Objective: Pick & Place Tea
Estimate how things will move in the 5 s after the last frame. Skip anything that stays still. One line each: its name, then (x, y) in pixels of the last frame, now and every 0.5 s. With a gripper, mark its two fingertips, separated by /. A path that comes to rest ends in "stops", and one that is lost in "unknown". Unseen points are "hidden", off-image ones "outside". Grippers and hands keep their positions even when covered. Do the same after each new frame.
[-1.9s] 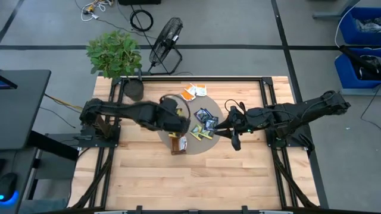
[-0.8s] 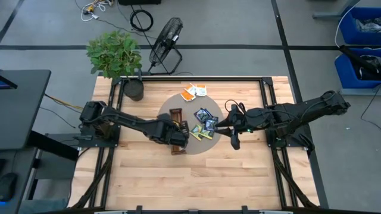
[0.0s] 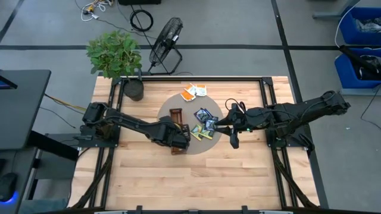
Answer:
robot's left gripper: (176, 130)/(176, 130) (173, 131)/(178, 130) (171, 122)/(178, 123) (172, 116)/(178, 118) stops
robot's right gripper: (214, 130)/(215, 124) (214, 129)/(214, 124) (215, 128)/(215, 122) (207, 124)/(210, 114) (202, 122)/(207, 116) (203, 121)/(207, 116) (203, 116)/(208, 111) (204, 118)/(210, 112) (203, 118)/(208, 114) (206, 116)/(206, 115) (205, 111)/(205, 111)

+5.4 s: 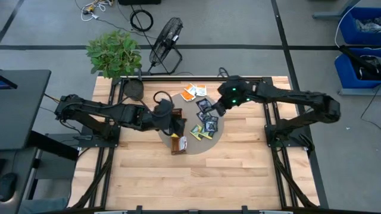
dark blue tea packet: (204, 105) (207, 117) (205, 121) (204, 124) (203, 125) (203, 126) (202, 127) (198, 127) hidden hidden hidden
robot's left gripper: (181, 115)/(187, 119) (196, 106)/(199, 112) (196, 111)/(200, 116) (200, 114)/(204, 117) (198, 117)/(203, 124) (199, 123)/(203, 131) (200, 126)/(202, 128) (201, 126)/(201, 127) (177, 118)/(177, 118) (176, 112)/(177, 112) (175, 115)/(175, 115)
robot's right gripper: (212, 107)/(212, 107) (215, 118)/(215, 118) (213, 122)/(213, 122) (211, 124)/(211, 124) (211, 128)/(211, 128) (209, 127)/(209, 127) (210, 128)/(210, 128) (210, 130)/(210, 128) (209, 128)/(209, 125) (208, 125)/(208, 122) (207, 125)/(208, 122)

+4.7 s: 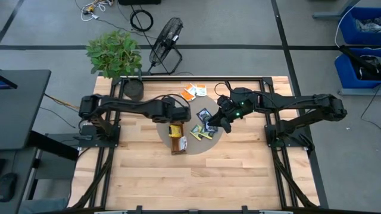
robot's left gripper: (177, 115)/(178, 115) (174, 114)/(175, 114) (174, 116)/(175, 116) (171, 117)/(174, 116) (168, 116)/(174, 116) (168, 115)/(174, 115) (165, 111)/(172, 111) (166, 108)/(173, 110) (167, 112)/(174, 113) (173, 112)/(180, 113) (175, 118)/(182, 120)
robot's right gripper: (207, 125)/(208, 121) (207, 125)/(208, 122) (207, 125)/(208, 122) (208, 125)/(208, 122) (208, 125)/(208, 122) (208, 125)/(208, 122) (208, 125)/(209, 122) (209, 126)/(210, 122) (213, 127)/(214, 124) (215, 133)/(216, 125) (215, 134)/(215, 123)

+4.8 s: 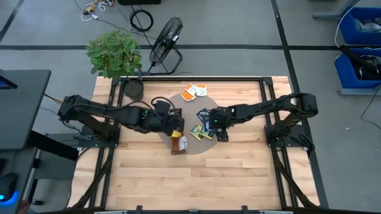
dark blue tea packet: (211, 124) (211, 125) (211, 126) (211, 124) (210, 119) (208, 115) (206, 119) (207, 125) (205, 128) (203, 130) (203, 130)
robot's left gripper: (175, 116)/(181, 118) (176, 120)/(182, 122) (176, 120)/(182, 122) (176, 120)/(182, 122) (184, 112)/(190, 112) (191, 112)/(195, 111) (198, 116)/(203, 114) (202, 116)/(206, 113) (204, 119)/(208, 116) (202, 122)/(206, 120) (202, 125)/(206, 123)
robot's right gripper: (216, 133)/(216, 122) (214, 135)/(214, 126) (214, 131)/(214, 131) (217, 126)/(217, 126) (213, 119)/(213, 119) (212, 116)/(212, 116) (211, 118)/(211, 118) (211, 122)/(211, 122) (208, 127)/(208, 127) stops

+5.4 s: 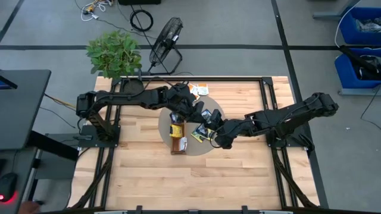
dark blue tea packet: (203, 130) (203, 126) (192, 116) (181, 107) (175, 103) (176, 107) (177, 110) (184, 108) (190, 105) (195, 105) (195, 110)
robot's left gripper: (204, 123)/(206, 122) (205, 121)/(206, 121) (202, 108)/(202, 108) (184, 97)/(184, 97) (172, 100)/(172, 100) (170, 103)/(170, 103) (168, 108)/(168, 108) (183, 105)/(183, 105) (187, 100)/(187, 100) (189, 97)/(189, 97) (189, 96)/(189, 97)
robot's right gripper: (207, 126)/(207, 126) (208, 125)/(207, 123) (210, 125)/(208, 118) (209, 119)/(212, 110) (202, 125)/(205, 117) (196, 120)/(197, 114) (200, 116)/(198, 111) (203, 116)/(199, 112) (203, 112)/(198, 108) (201, 109)/(199, 107) (200, 109)/(200, 108)

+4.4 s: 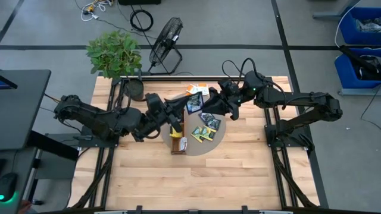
dark blue tea packet: (195, 103) (195, 109) (195, 114) (196, 120) (198, 127) (200, 132) (201, 133) (201, 132) (199, 131) (196, 128) (192, 125)
robot's left gripper: (188, 97)/(188, 97) (189, 97)/(189, 97) (183, 103)/(185, 105) (171, 97)/(173, 101) (184, 110)/(186, 112) (194, 124)/(196, 126) (195, 125)/(197, 128) (197, 127)/(199, 129) (200, 126)/(200, 126) (199, 125)/(199, 125) (192, 122)/(192, 122)
robot's right gripper: (202, 111)/(199, 108) (200, 109)/(200, 109) (200, 112)/(200, 112) (203, 125)/(203, 125) (206, 131)/(206, 131) (208, 134)/(208, 134) (209, 135)/(209, 135) (208, 134)/(208, 134) stops

